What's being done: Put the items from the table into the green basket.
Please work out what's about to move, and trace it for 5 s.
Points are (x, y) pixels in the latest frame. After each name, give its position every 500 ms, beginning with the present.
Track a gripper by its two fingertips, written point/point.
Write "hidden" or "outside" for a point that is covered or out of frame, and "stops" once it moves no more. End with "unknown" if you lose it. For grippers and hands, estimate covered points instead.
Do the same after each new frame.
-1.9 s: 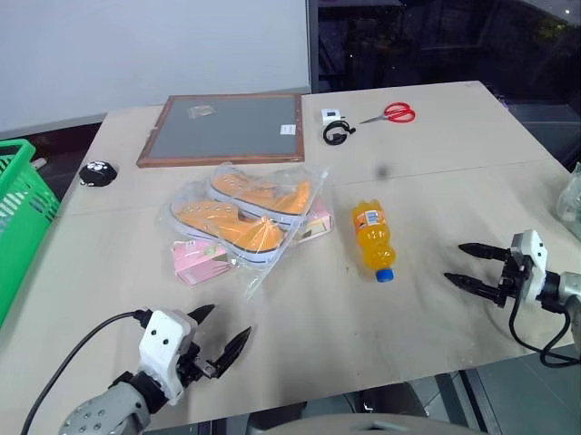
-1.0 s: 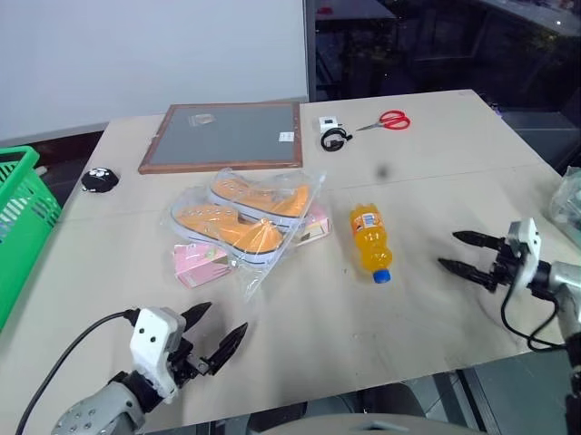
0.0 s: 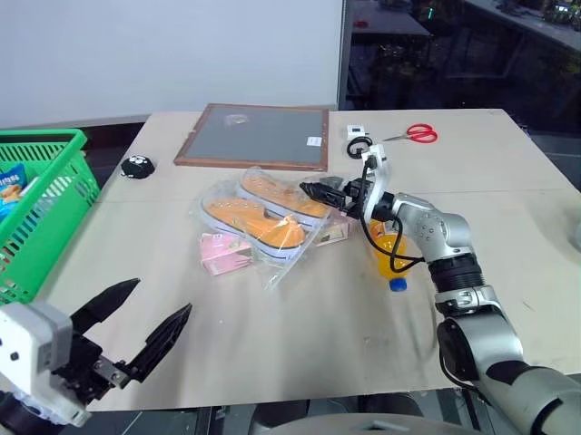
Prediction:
orange sneakers in clear plastic bag: (270, 216) (273, 215) (276, 210) (332, 167) (400, 116) (466, 172) (465, 188) stops
long pink box: (275, 237) (280, 237) (280, 237) (278, 237) (276, 237) (260, 241) (252, 247) (252, 250) (250, 248) (226, 195) (5, 56)
orange soda bottle with blue cap: (389, 248) (394, 250) (395, 250) (394, 250) (394, 250) (378, 247) (370, 247) (367, 247) (365, 246) (363, 246) (367, 248)
left gripper: (140, 278)/(192, 304) (143, 267)/(197, 293) (149, 262)/(201, 287) (170, 238)/(220, 265) (196, 209)/(242, 239) (218, 199)/(258, 229) (220, 220)/(253, 252) (236, 222)/(256, 257) (242, 233)/(254, 257) (202, 190)/(219, 202) outside
right gripper: (304, 184)/(299, 185) (309, 180)/(304, 181) (306, 163)/(303, 165) (362, 93)/(359, 95) (433, 9)/(429, 12) outside (474, 145)/(456, 176) (422, 204)/(416, 243) (411, 214)/(407, 256) (400, 199)/(399, 244) (369, 164)/(373, 214)

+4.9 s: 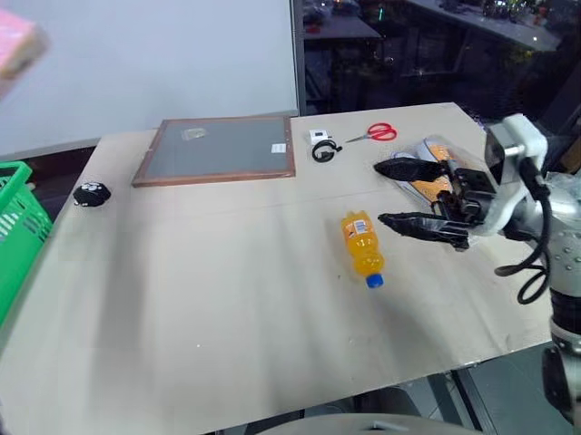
orange sneakers in clear plastic bag: (458, 182) (487, 199) (493, 202) (483, 198) (473, 193) (466, 189) (470, 189) (471, 189) (471, 189) (476, 190) (479, 192)
orange soda bottle with blue cap: (363, 247) (383, 252) (388, 254) (379, 251) (371, 249) (356, 240) (313, 203) (283, 209) (271, 218) (241, 195) hidden
left gripper: outside outside outside outside outside (213, 225)/(243, 259) (239, 197)/(263, 213) (267, 180)/(282, 191) (276, 179)/(286, 187) (254, 160)/(266, 166) outside
right gripper: (373, 167)/(378, 217) (352, 155)/(353, 200) (364, 153)/(361, 198) (363, 184)/(359, 224) (362, 214)/(356, 250) (355, 228)/(347, 262) (320, 206)/(305, 242) (298, 211)/(280, 257) (289, 217)/(269, 268) (305, 217)/(296, 264) (305, 200)/(298, 249)

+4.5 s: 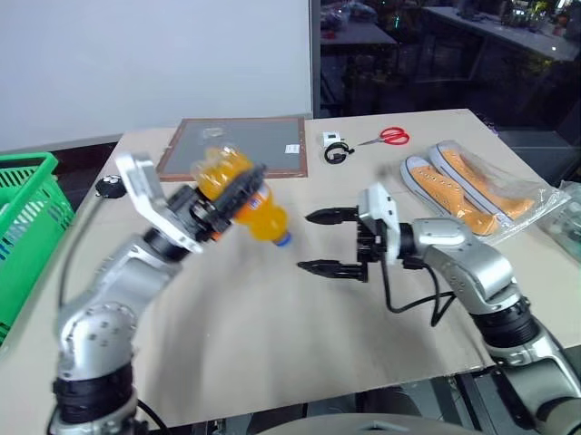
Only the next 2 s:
left gripper: (254, 160)/(266, 166) outside outside outside (200, 266)/(238, 279)
right gripper: (305, 217)/(296, 264) (305, 200)/(298, 249) (306, 183)/(300, 234) (306, 169)/(302, 222) (366, 212)/(354, 249)

